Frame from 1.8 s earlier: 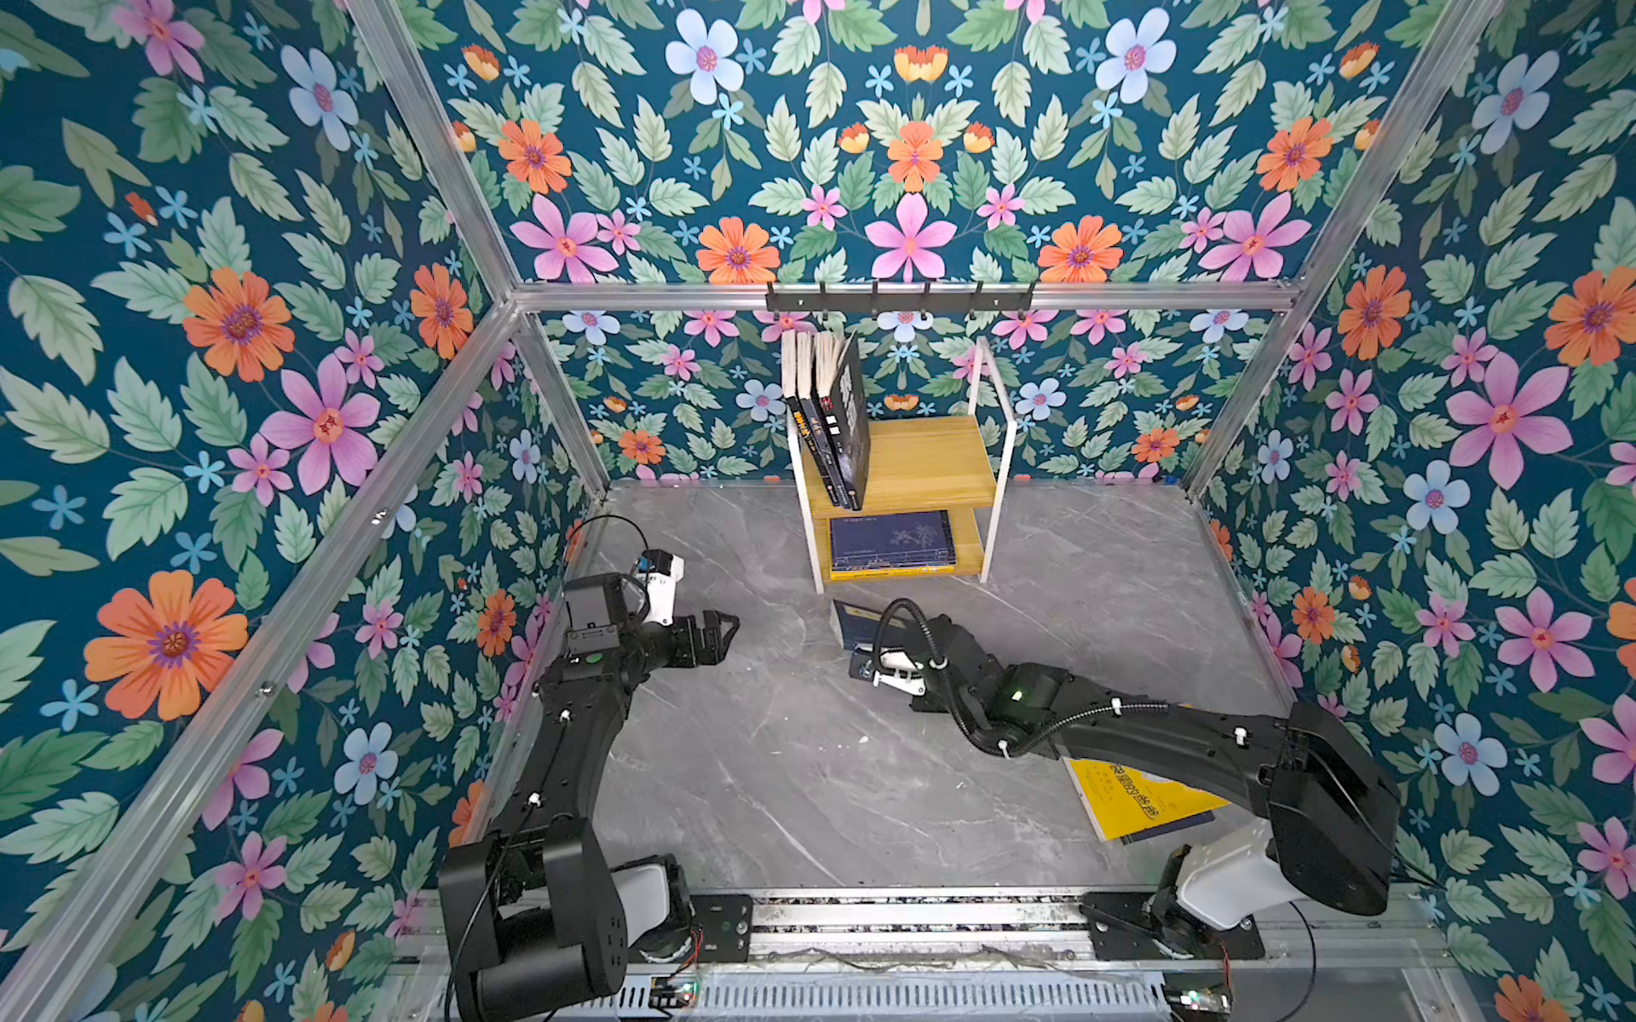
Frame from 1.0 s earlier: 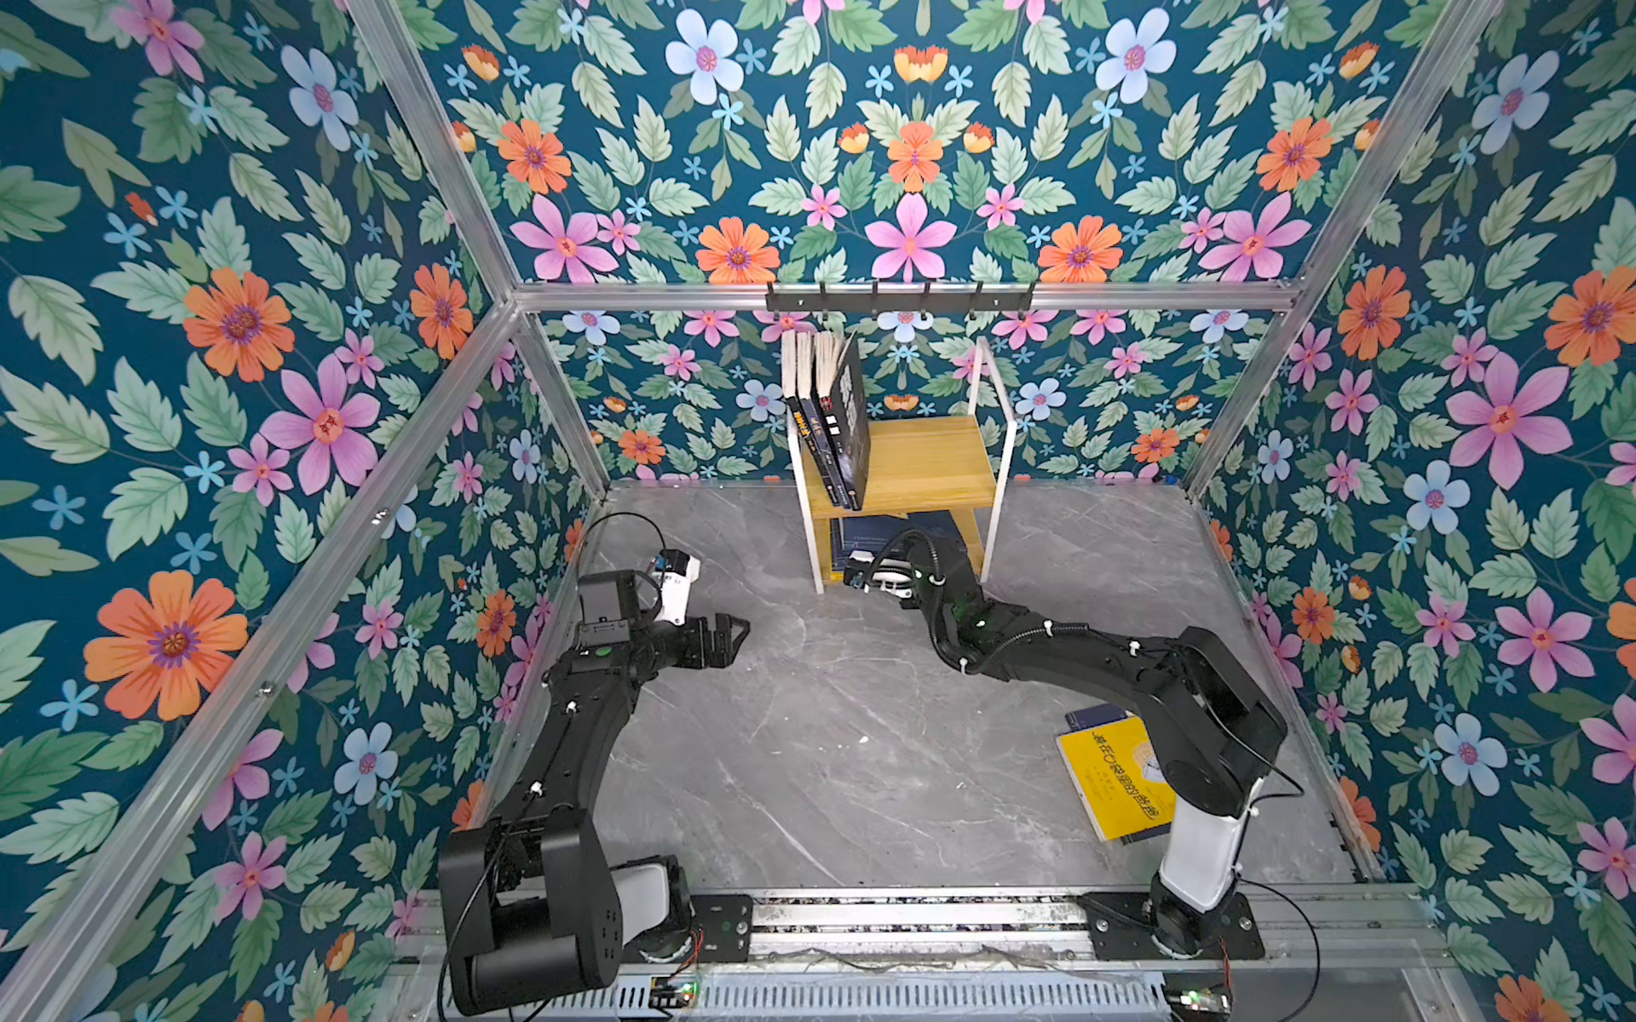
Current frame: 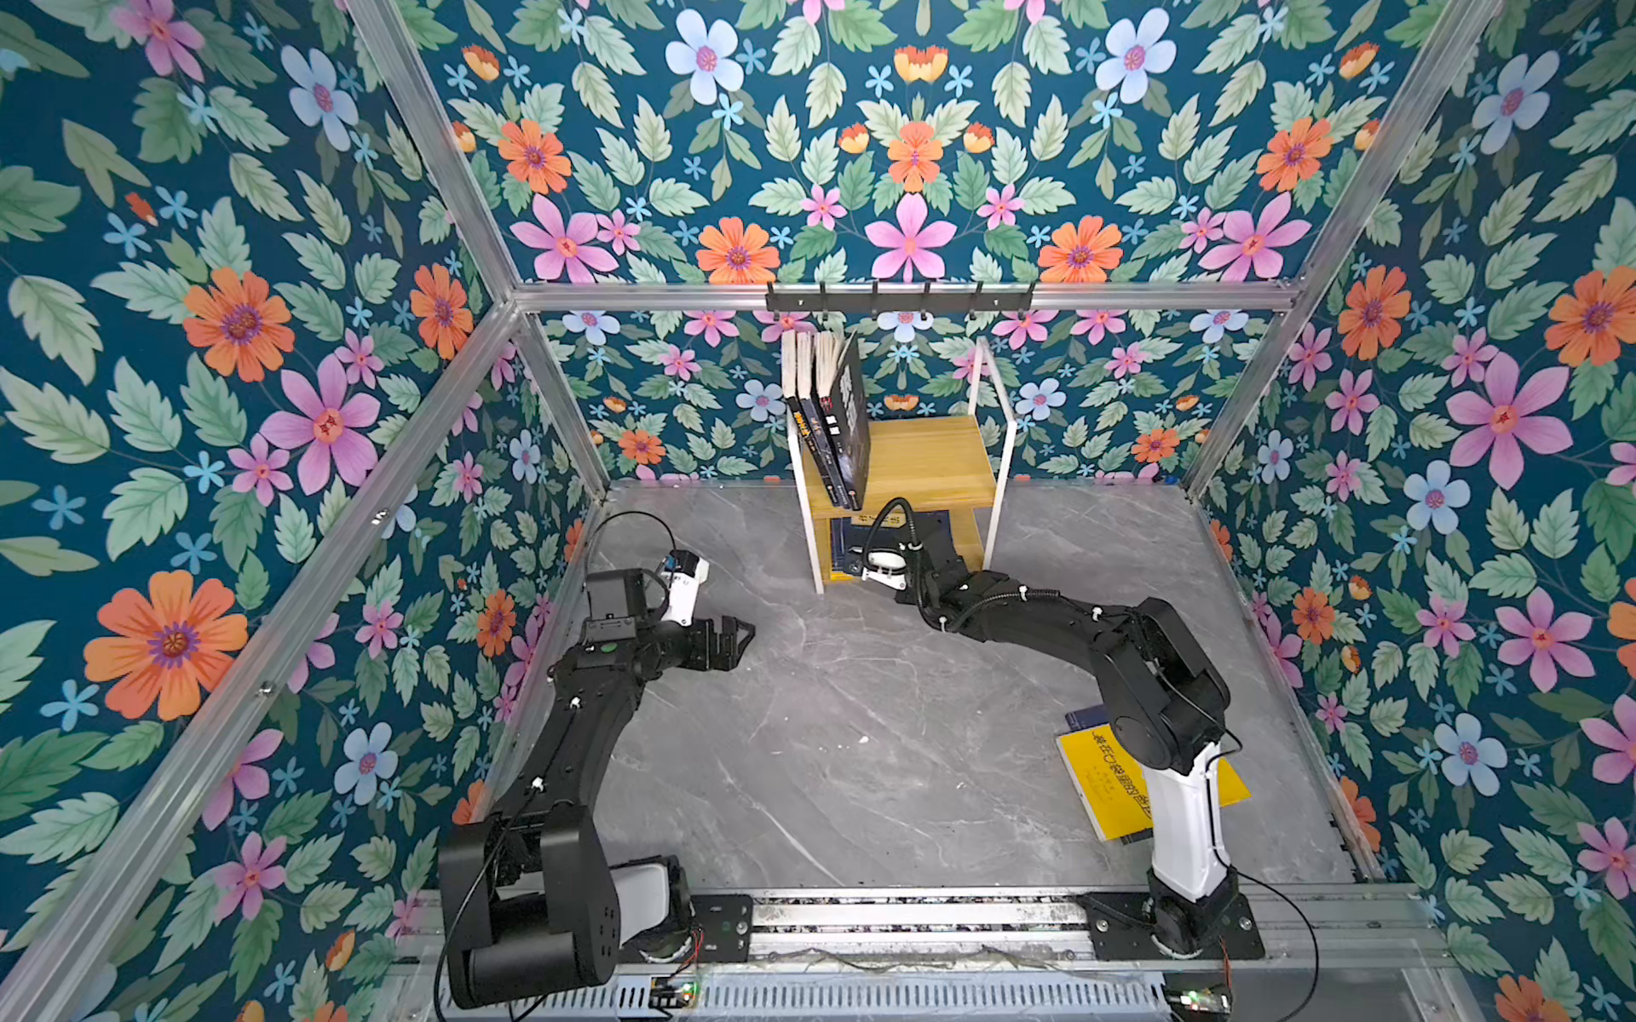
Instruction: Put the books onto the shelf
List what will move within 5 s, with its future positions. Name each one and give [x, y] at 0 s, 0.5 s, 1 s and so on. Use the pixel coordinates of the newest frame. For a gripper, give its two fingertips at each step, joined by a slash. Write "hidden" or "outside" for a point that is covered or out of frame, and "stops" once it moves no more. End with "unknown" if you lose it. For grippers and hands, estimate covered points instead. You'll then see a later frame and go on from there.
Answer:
robot's right gripper: [905, 556]/[905, 552] [901, 553]/[901, 549] [898, 554]/[898, 549] [894, 591]/[898, 556] [894, 586]/[899, 555] [890, 566]/[894, 547] [895, 564]/[897, 546] [914, 568]/[917, 545] [911, 558]/[913, 540] [921, 566]/[925, 538] [947, 561]/[947, 560]

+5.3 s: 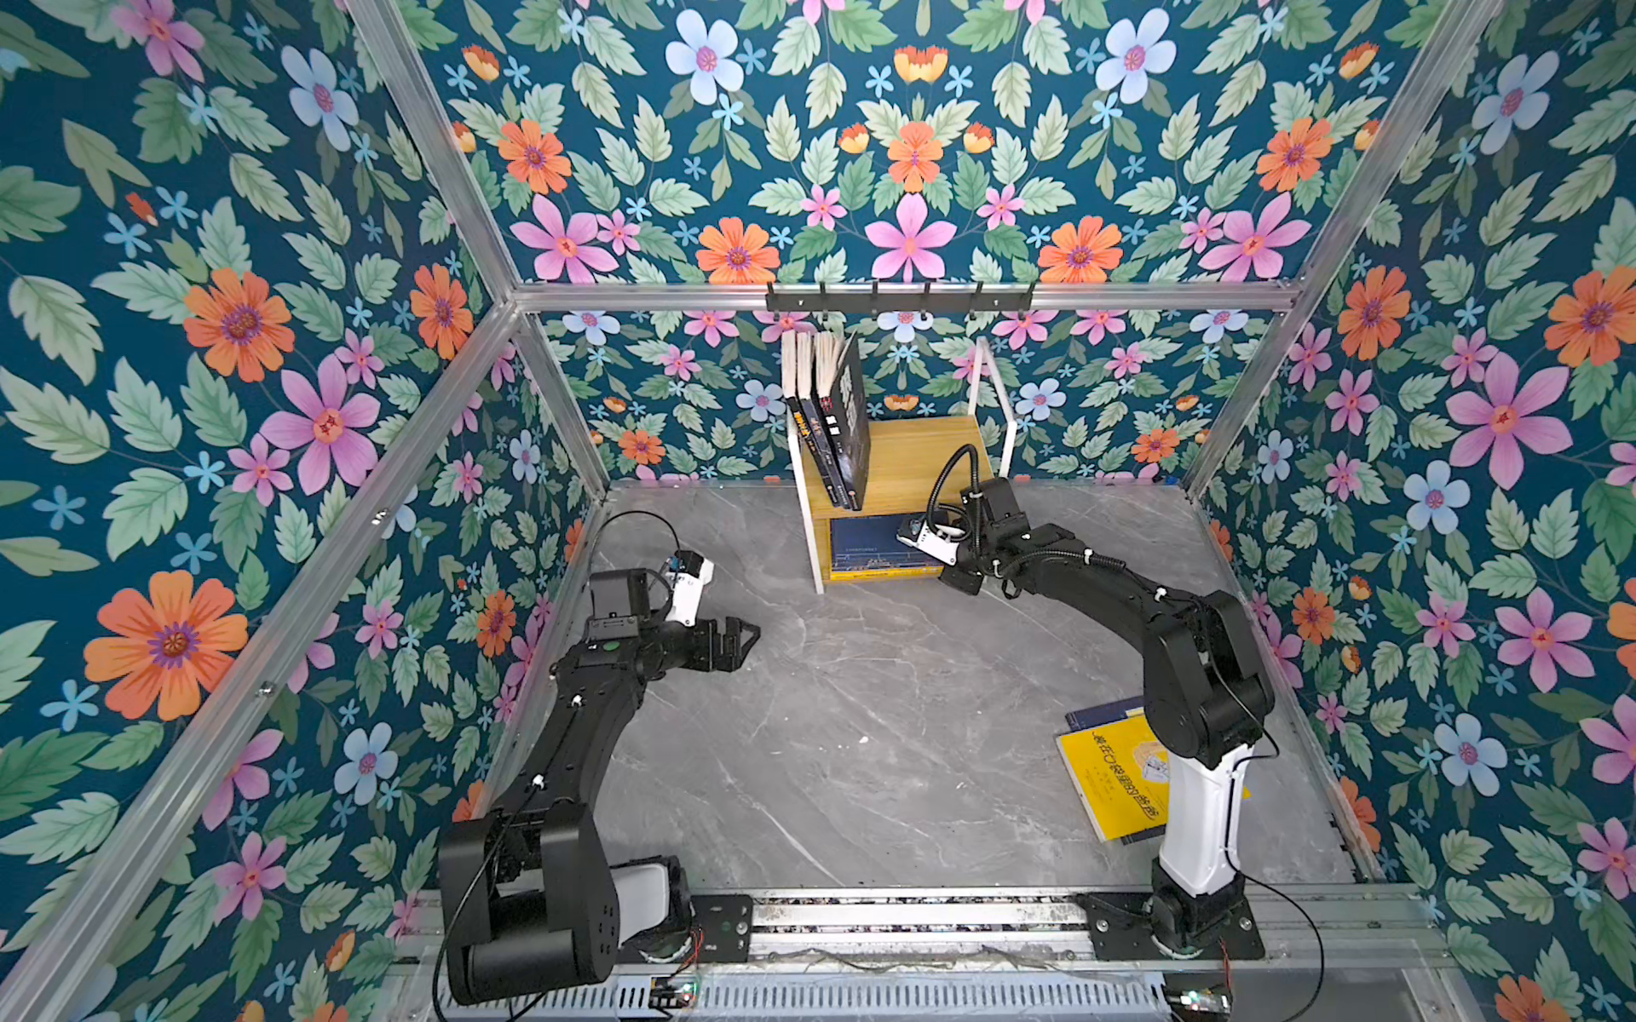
yellow book: [1150, 772] [1150, 772] [1150, 772] [1150, 772] [1150, 772] [1150, 772] [1151, 772] [1152, 772] [1149, 772] [1138, 779] [1121, 797]
navy book with yellow label: [1140, 769] [1140, 769] [1140, 769] [1140, 769] [1140, 769] [1140, 769] [1140, 769] [1140, 769] [1136, 771] [1125, 776] [1107, 780]
robot's right gripper: [937, 558]/[938, 557] [938, 564]/[939, 563] [941, 557]/[942, 556] [940, 553]/[940, 551] [939, 561]/[940, 559] [949, 561]/[950, 557] [1017, 629]/[1073, 615] [1141, 681]/[1192, 725] [1150, 696]/[1190, 747] [1112, 681]/[1141, 728] [1163, 740]/[1194, 808]

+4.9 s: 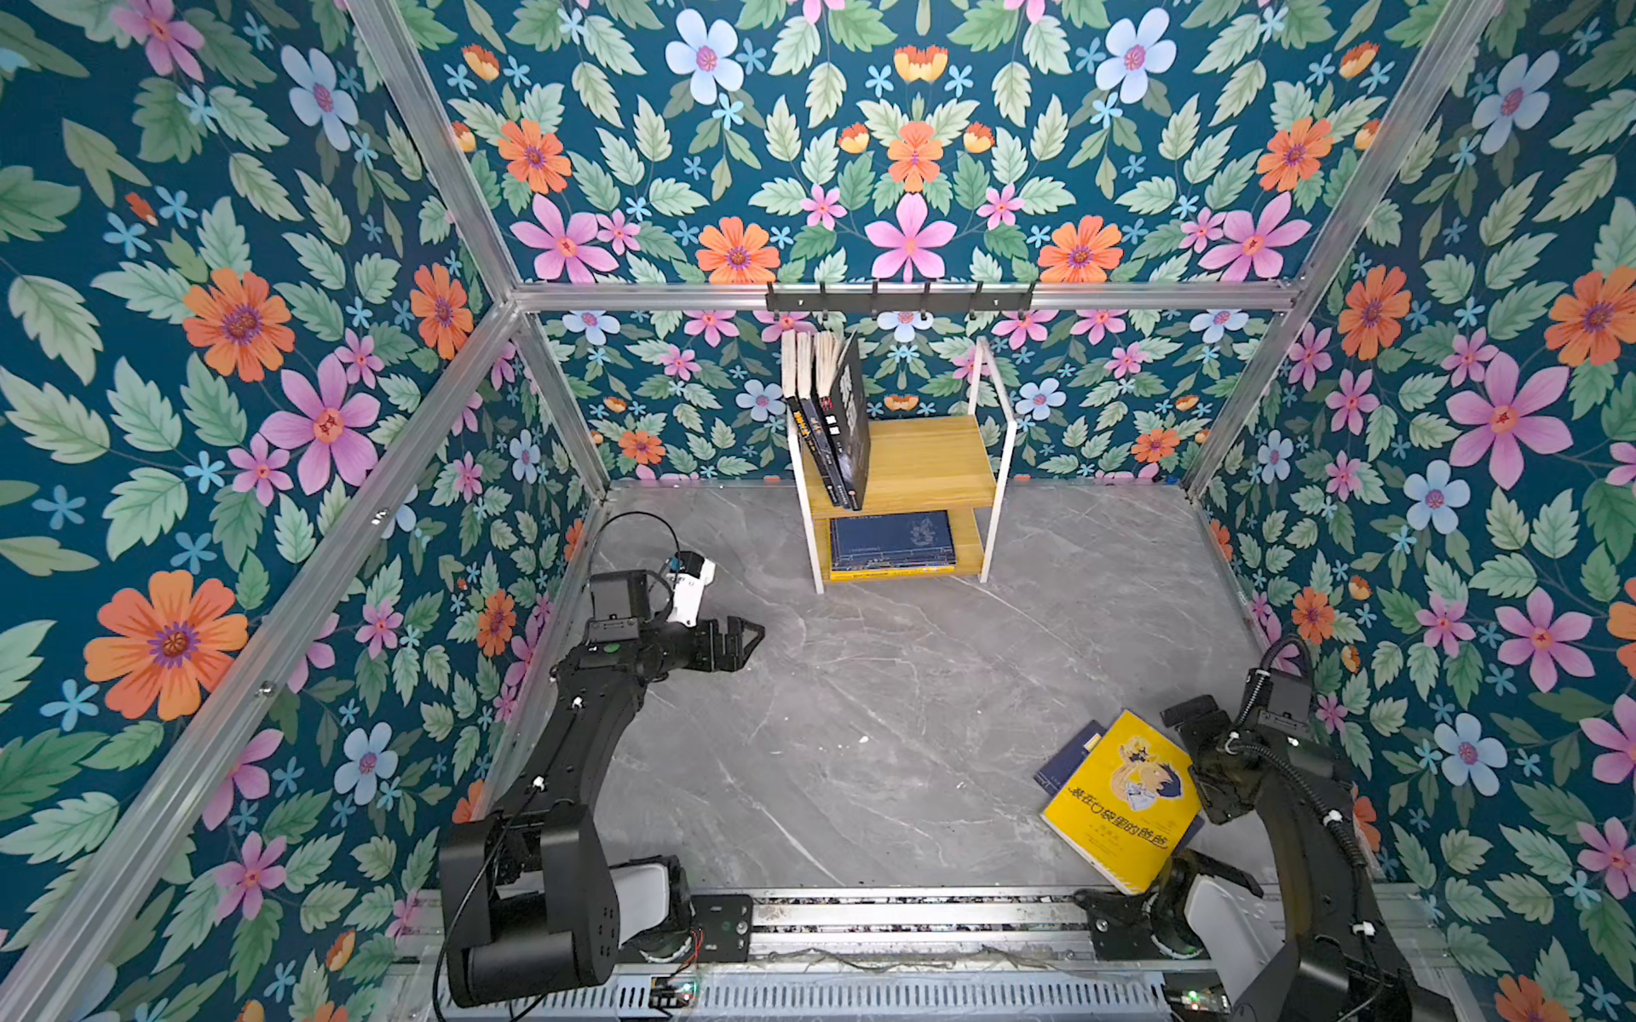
yellow book: [1127, 800] [1094, 787] [999, 764] [997, 763] [994, 761] [968, 752] [908, 730] [875, 713] [877, 686] [868, 638] [853, 621]
navy book with yellow label: [1115, 782] [1079, 774] [1028, 779] [1025, 779] [1022, 779] [1000, 766] [939, 739] [899, 725] stops
robot's left gripper: [713, 627]/[762, 632] [712, 624]/[762, 630] [731, 633]/[776, 634] [800, 669]/[833, 661] [827, 670]/[861, 657] [832, 674]/[862, 658] [837, 677]/[864, 661] [844, 662]/[859, 654] [846, 647]/[849, 646] [837, 572]/[839, 572] [828, 567]/[830, 568]
robot's right gripper: [1164, 722]/[1195, 789] [1112, 740]/[1150, 797] [999, 686]/[1038, 730] [1021, 735]/[1064, 771] [1004, 759]/[1044, 789] [993, 760]/[1033, 785] [916, 714]/[946, 736] [890, 706]/[920, 727] [897, 692]/[930, 712] [932, 639]/[974, 646] [891, 637]/[922, 622]

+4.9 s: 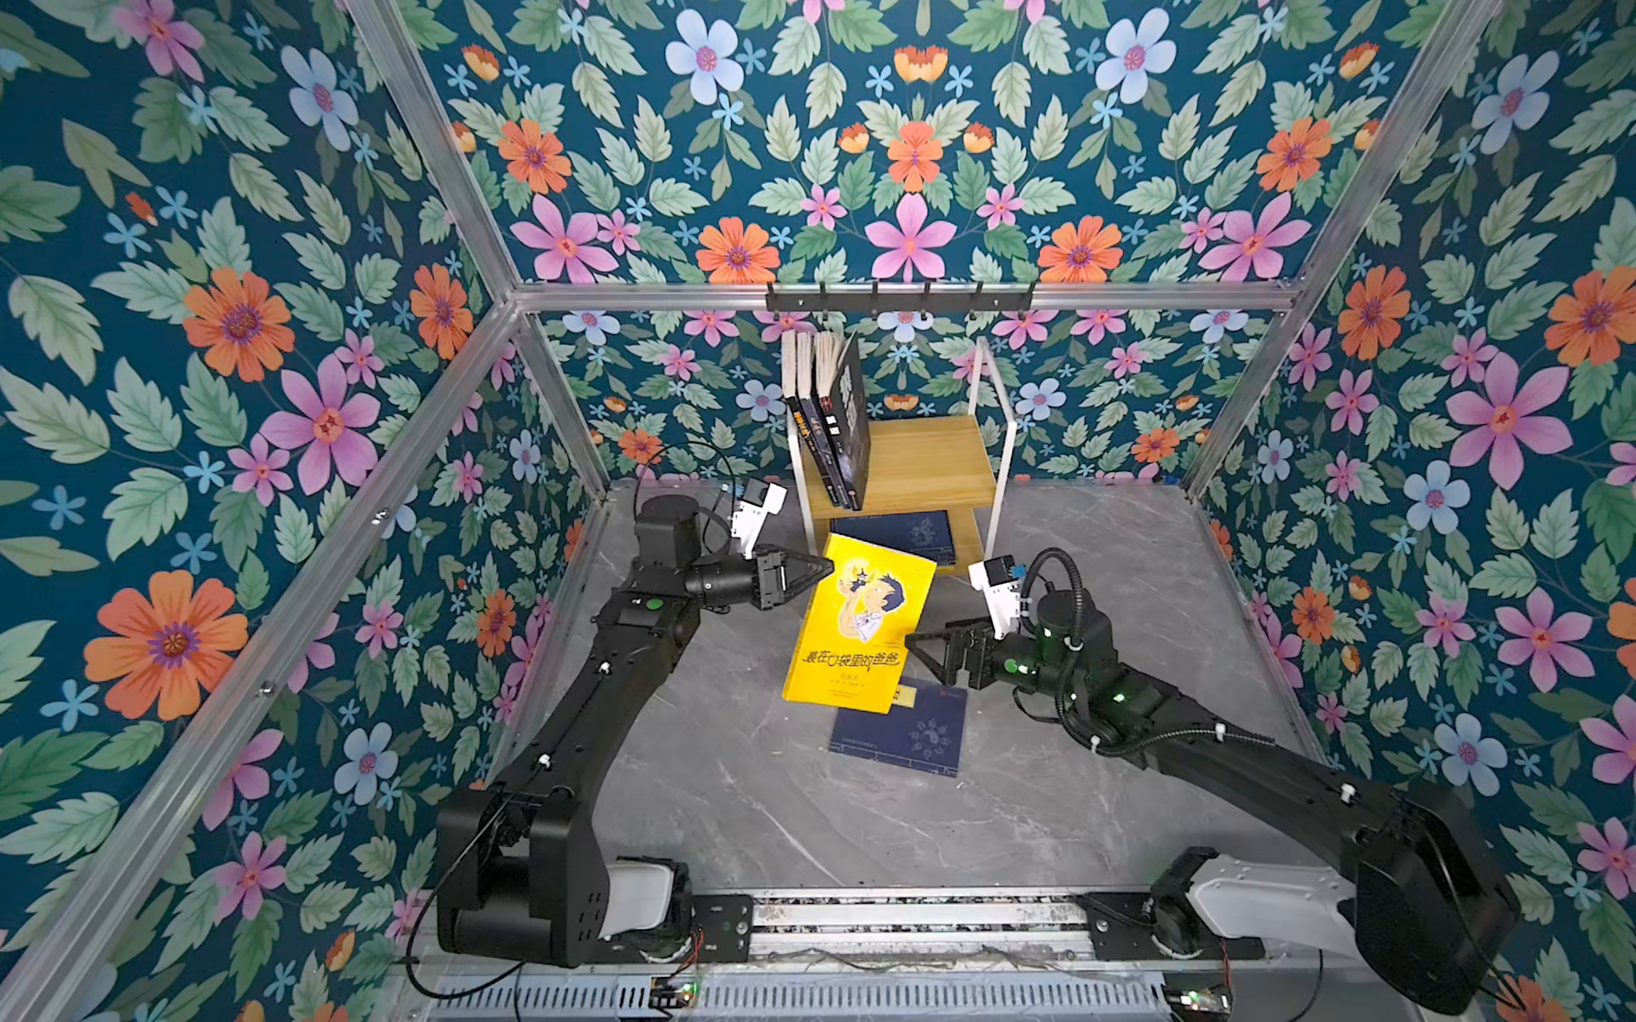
yellow book: [859, 623] [838, 616] [835, 599] [847, 592] [861, 598] [868, 625] [863, 631] [846, 618] [829, 604] [807, 574] [795, 580]
robot's left gripper: [830, 564]/[833, 564] [813, 553]/[815, 554] [810, 525]/[812, 529] [807, 516]/[810, 520] [784, 504]/[810, 550] [838, 559]/[850, 613] [854, 601]/[854, 603] [828, 590]/[832, 595] [780, 572]/[785, 571] [761, 558]/[765, 555] [760, 557]/[763, 554]
robot's right gripper: [906, 641]/[942, 629] [860, 636]/[875, 610] [856, 601]/[857, 568] [853, 564]/[853, 561] [867, 581]/[867, 573] [868, 626]/[868, 617] [869, 629]/[869, 620] [897, 639]/[910, 594] [858, 647]/[884, 600] [795, 643]/[826, 597] [797, 601]/[798, 599]

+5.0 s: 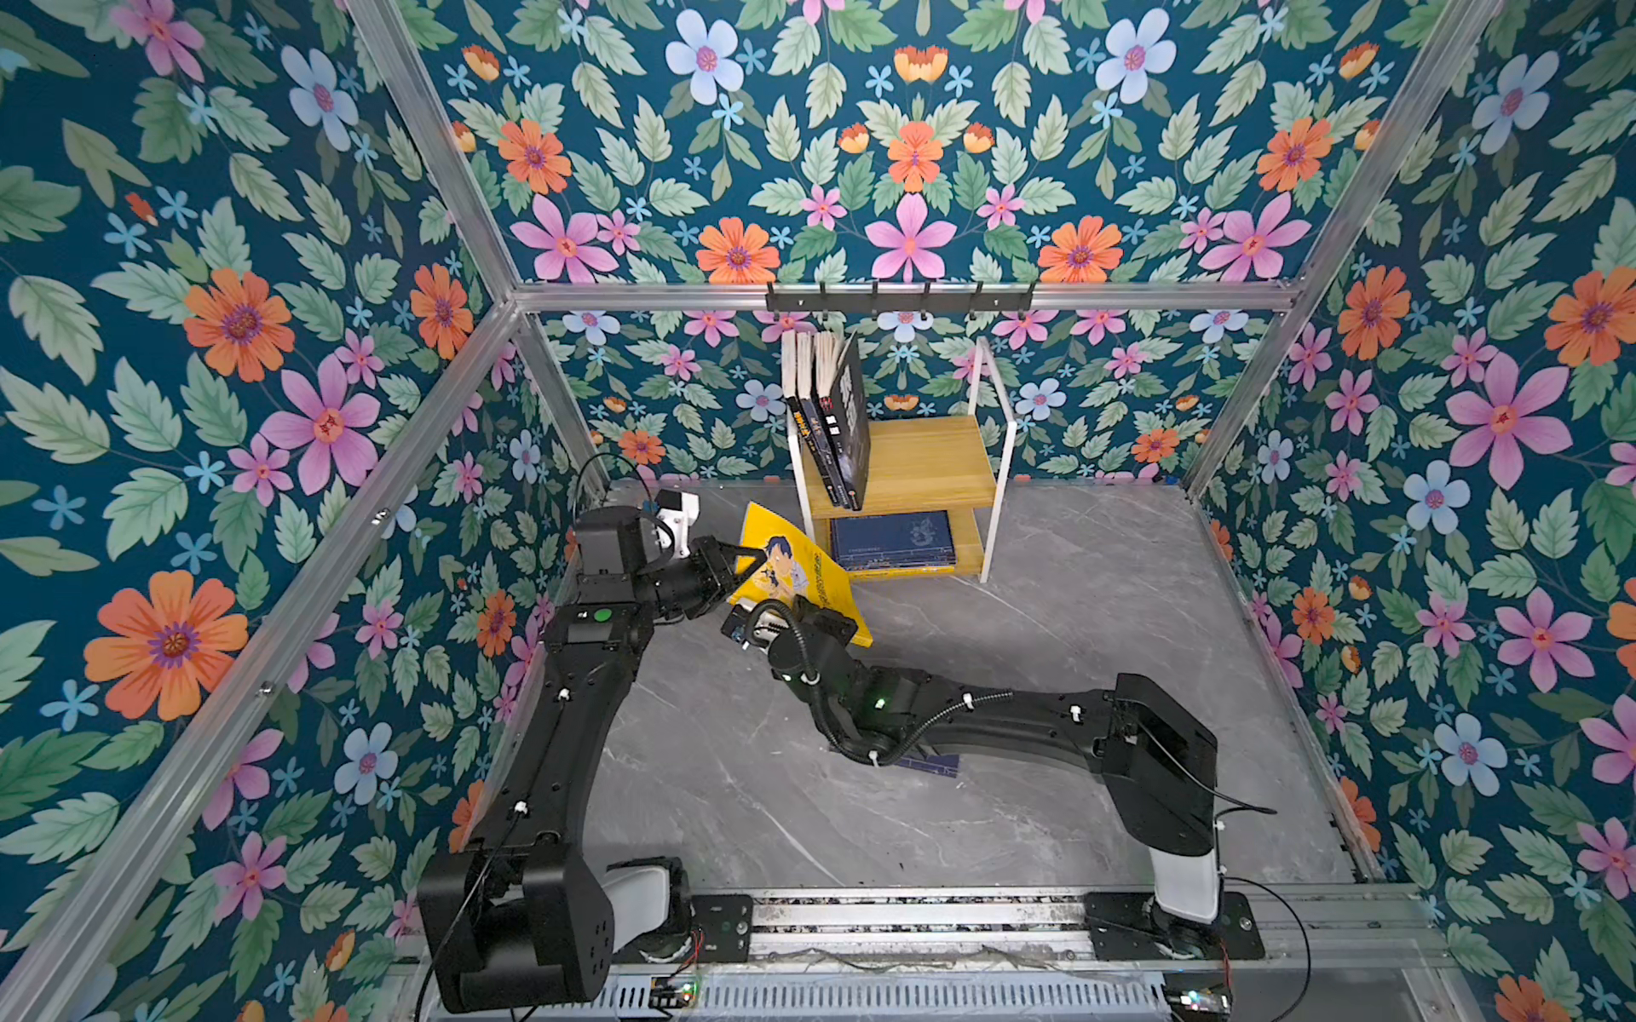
yellow book: [795, 580] [860, 522] [925, 465] [903, 399] [878, 412] [860, 419] [871, 419] [865, 417] [854, 414] [860, 415] [871, 417]
robot's left gripper: [759, 558]/[763, 554] [718, 551]/[748, 536] [689, 574]/[737, 566] [681, 572]/[733, 565] [681, 572]/[734, 564] [682, 570]/[736, 560] [683, 572]/[737, 562] [680, 572]/[734, 561] [677, 571]/[730, 559] [705, 593]/[754, 582] [782, 655]/[823, 653]
robot's right gripper: [799, 603]/[801, 599] [865, 594]/[872, 588] [929, 497]/[937, 494] [900, 424]/[908, 423] [877, 436]/[884, 434] [850, 468]/[872, 459] [874, 496]/[913, 463] [861, 500]/[885, 468] [854, 489]/[869, 464] [881, 507]/[901, 477] [927, 606]/[962, 584]

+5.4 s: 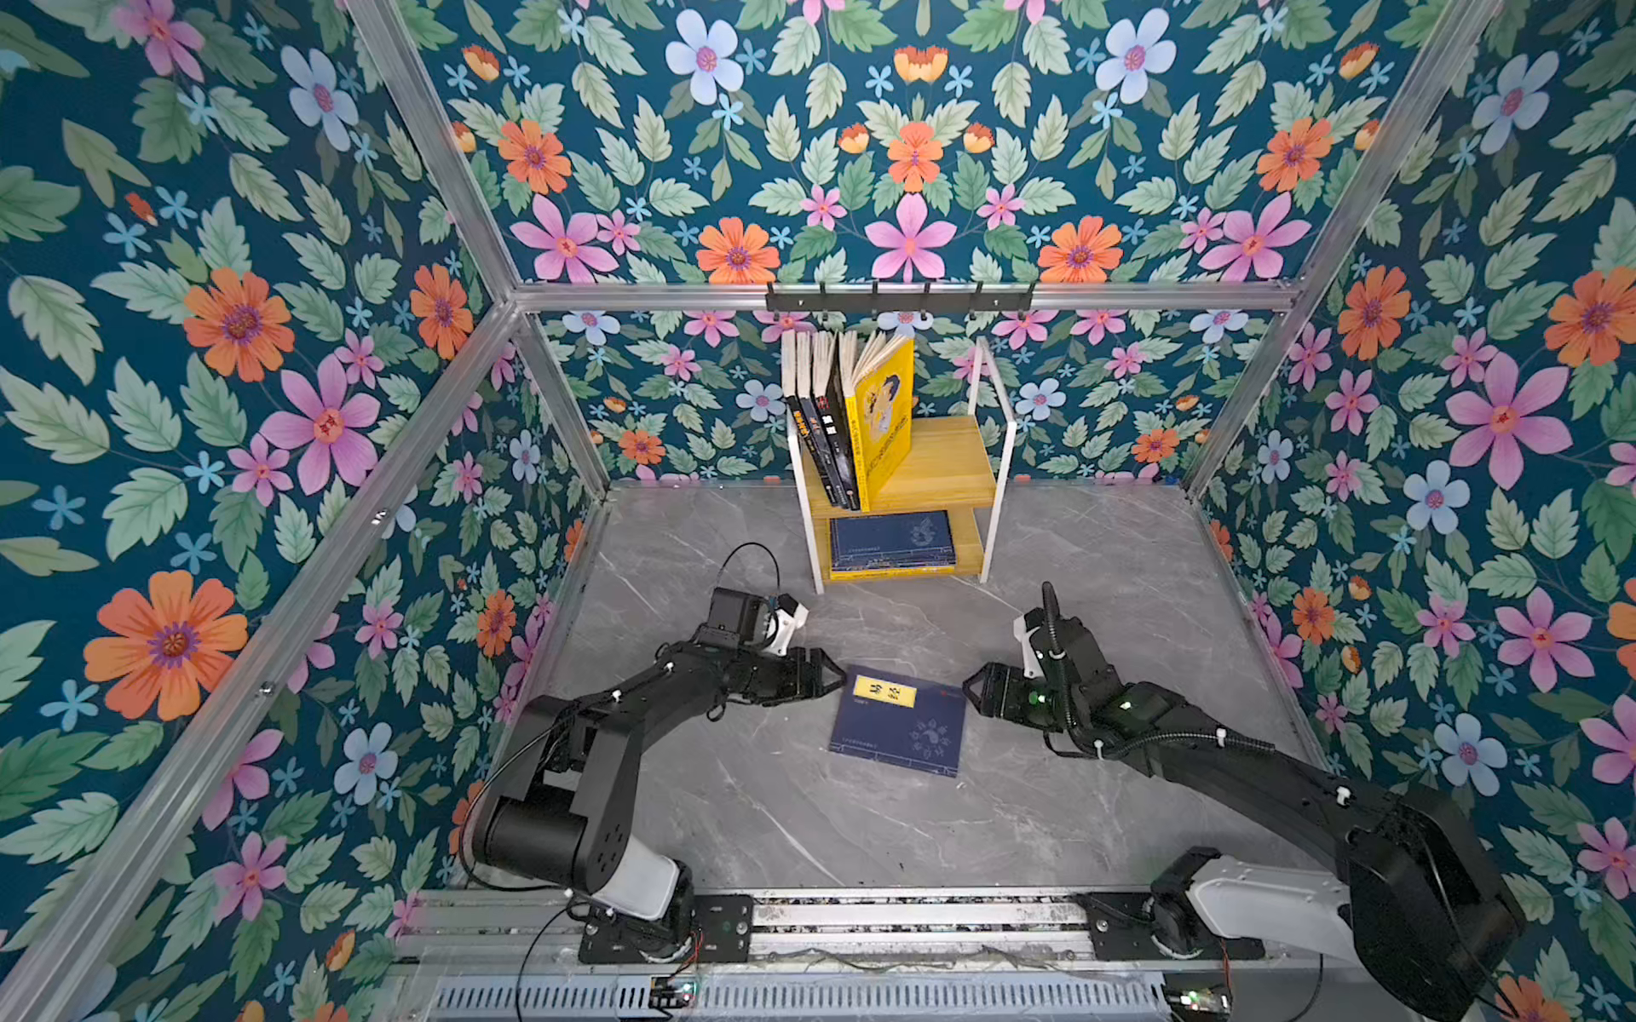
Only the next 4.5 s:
navy book with yellow label: [897, 723] [896, 722] [892, 715] [889, 705] [892, 697] [892, 692] [885, 675] [902, 604] [951, 490] [953, 437]
robot's left gripper: [811, 686]/[845, 679] [822, 690]/[852, 682] [836, 690]/[854, 684] [849, 670]/[849, 670] [852, 663]/[852, 663] [854, 664]/[854, 664] [807, 636]/[838, 625] [722, 620]/[770, 611] [700, 605]/[752, 599] [696, 602]/[748, 598]
robot's right gripper: [962, 690]/[1001, 700] [938, 719]/[971, 731] [920, 709]/[949, 722] [921, 700]/[956, 711] [891, 752]/[927, 711] [876, 747]/[896, 710] [892, 714]/[894, 710] [917, 649]/[921, 645] [957, 520]/[961, 519] [944, 454]/[949, 453]

